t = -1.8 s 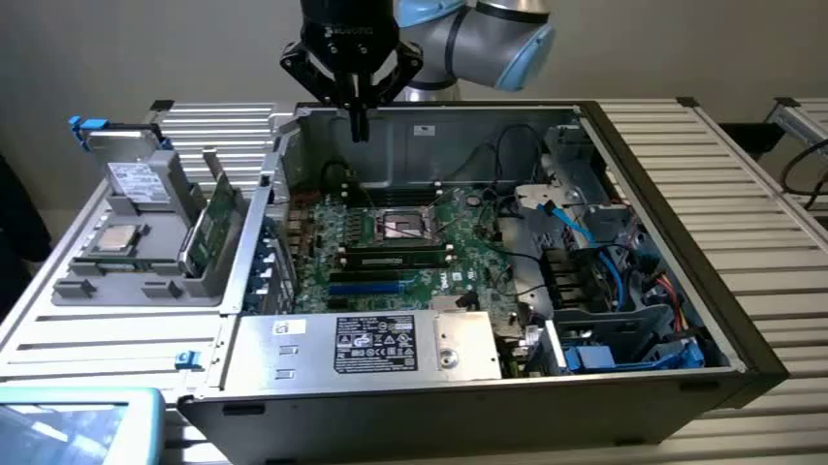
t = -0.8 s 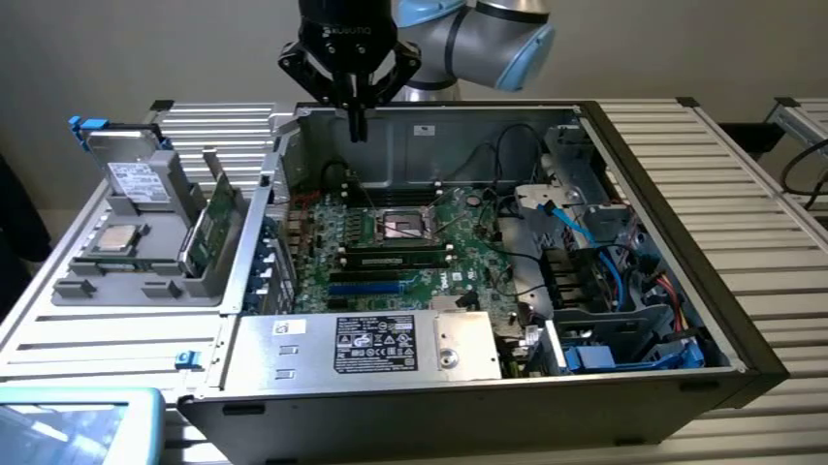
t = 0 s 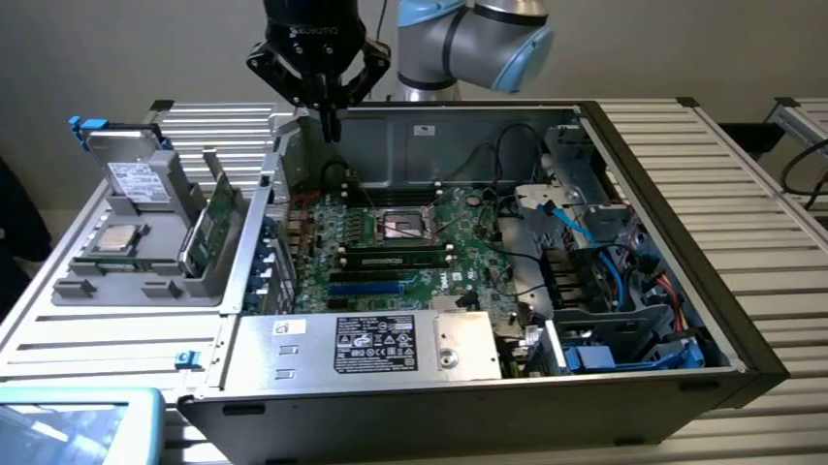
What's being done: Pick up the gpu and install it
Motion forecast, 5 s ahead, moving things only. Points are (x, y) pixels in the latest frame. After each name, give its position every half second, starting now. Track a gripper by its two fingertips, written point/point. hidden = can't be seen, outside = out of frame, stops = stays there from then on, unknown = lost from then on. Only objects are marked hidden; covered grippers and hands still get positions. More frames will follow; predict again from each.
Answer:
gripper: (334, 135)/(332, 135) (313, 136)/(311, 136) (291, 136)/(289, 136) (269, 138)/(267, 138) (248, 140)/(246, 140) (227, 142)/(225, 142) (207, 143)/(205, 143) (188, 145)/(186, 145) (181, 146)/(179, 146) stops

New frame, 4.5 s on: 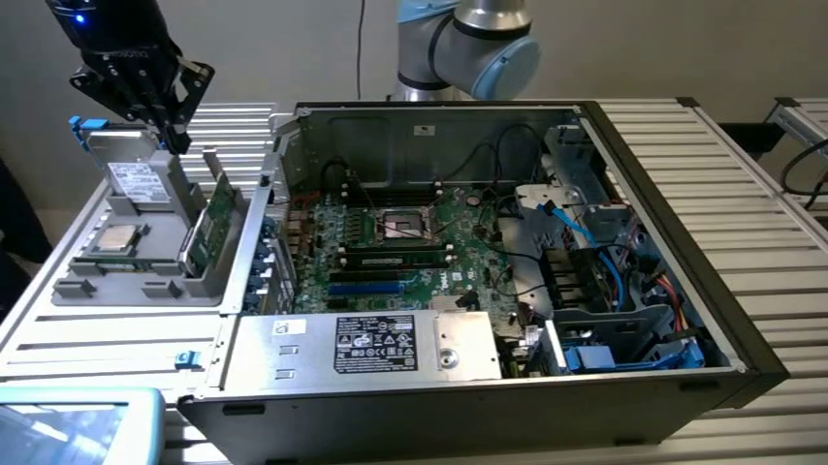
gripper: (182, 148)/(180, 148) (182, 148)/(180, 148) (182, 148)/(180, 148) (182, 148)/(180, 148) (190, 148)/(172, 148) (193, 152)/(162, 152) (186, 157)/(155, 157) (185, 157)/(154, 157) (182, 164)/(152, 163) (181, 172)/(151, 171) (184, 178)/(154, 177)

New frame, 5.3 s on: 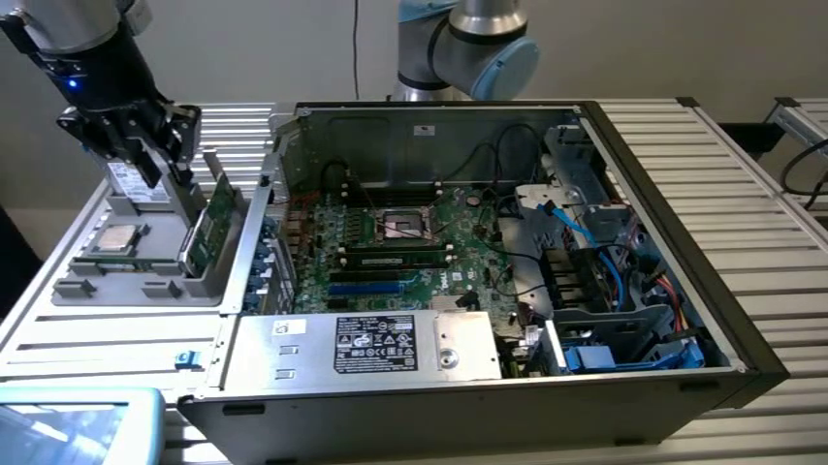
gripper: (186, 182)/(156, 181) (188, 188)/(159, 187) (190, 194)/(161, 194) (192, 200)/(164, 199) (195, 205)/(167, 205) (199, 209)/(171, 208) (204, 213)/(172, 213) (207, 218)/(174, 218) (212, 220)/(180, 221) (215, 224)/(183, 225) (218, 227)/(186, 228)

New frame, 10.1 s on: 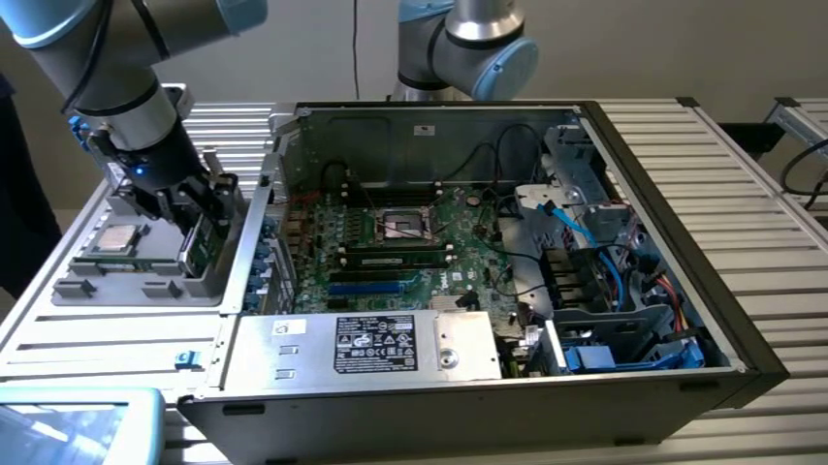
green graphics card: (210, 225) (210, 225) (210, 225) (211, 225) (208, 219) (203, 211) (196, 201) (189, 190) (183, 179) (179, 168) (185, 158)
gripper: (224, 234)/(193, 234) (224, 234)/(193, 234) (219, 235)/(199, 235) (216, 235)/(202, 235) (215, 233)/(201, 233) (210, 222)/(196, 222) (205, 210)/(190, 210) (199, 197)/(183, 198) (192, 185)/(176, 185) (185, 172)/(169, 172) (185, 158)/(168, 158)

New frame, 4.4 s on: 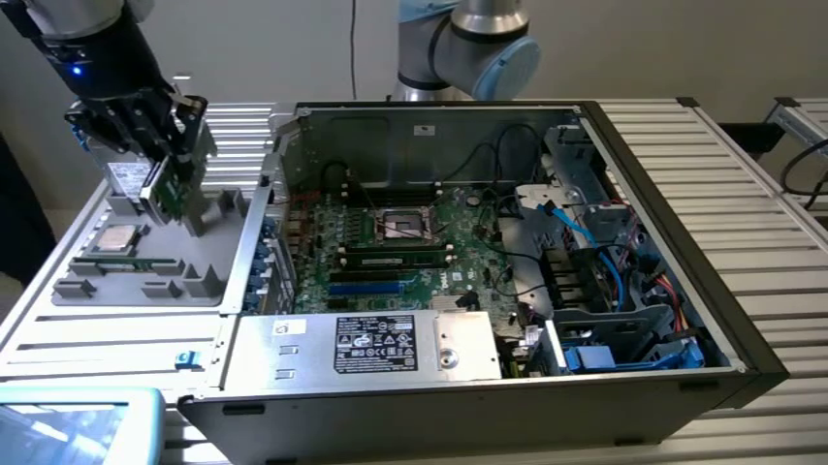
green graphics card: (177, 171) (183, 160) (190, 149) (196, 139) (202, 128) (217, 126) (238, 129) (259, 132) (280, 136) (303, 141) (327, 147)
gripper: (186, 175)/(170, 175) (185, 161)/(168, 161) (186, 146)/(168, 146) (193, 131)/(174, 131) (208, 121)/(189, 121) (229, 121)/(209, 121) (249, 122)/(229, 122) (269, 122)/(250, 122) (293, 127)/(274, 127) (317, 136)/(298, 135) (341, 142)/(322, 142)

